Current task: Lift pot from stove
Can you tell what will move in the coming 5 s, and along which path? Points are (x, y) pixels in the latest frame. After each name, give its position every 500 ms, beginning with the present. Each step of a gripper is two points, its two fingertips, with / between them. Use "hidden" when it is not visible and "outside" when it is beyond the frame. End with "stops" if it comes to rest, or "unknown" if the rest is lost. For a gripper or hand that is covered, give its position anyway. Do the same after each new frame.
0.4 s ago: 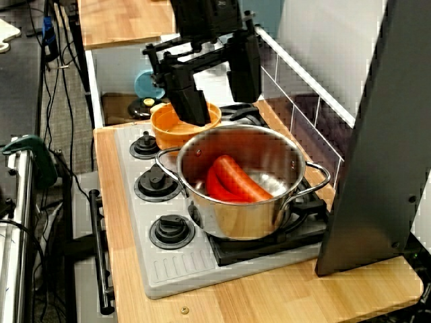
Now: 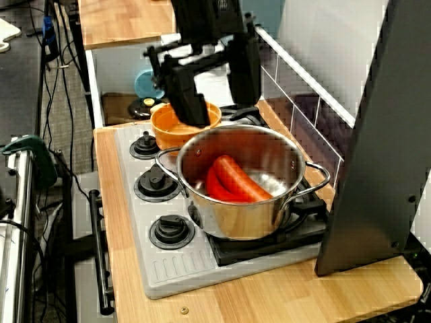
black robot gripper: (199, 126)/(247, 102) (179, 117)/(226, 96) (160, 107)/(205, 89) (140, 98)/(185, 82) (143, 97)/(185, 79) (141, 104)/(181, 88) (131, 131)/(169, 115) (127, 141)/(165, 126) (129, 145)/(165, 129) (132, 148)/(168, 131) (141, 152)/(174, 134)

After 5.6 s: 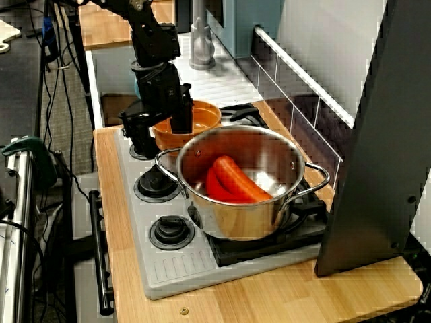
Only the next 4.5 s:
orange plastic pot: (186, 128) (189, 129) (193, 129) (196, 127) (201, 122) (204, 120) (205, 120) (206, 115) (211, 91) (216, 67)
black robot gripper: (152, 157)/(182, 138) (159, 155)/(177, 141) (165, 152)/(176, 142) (167, 147)/(178, 137) (170, 140)/(181, 130) (172, 139)/(183, 129) (173, 139)/(184, 129) (175, 134)/(186, 124) (180, 108)/(191, 99) (185, 83)/(196, 74)

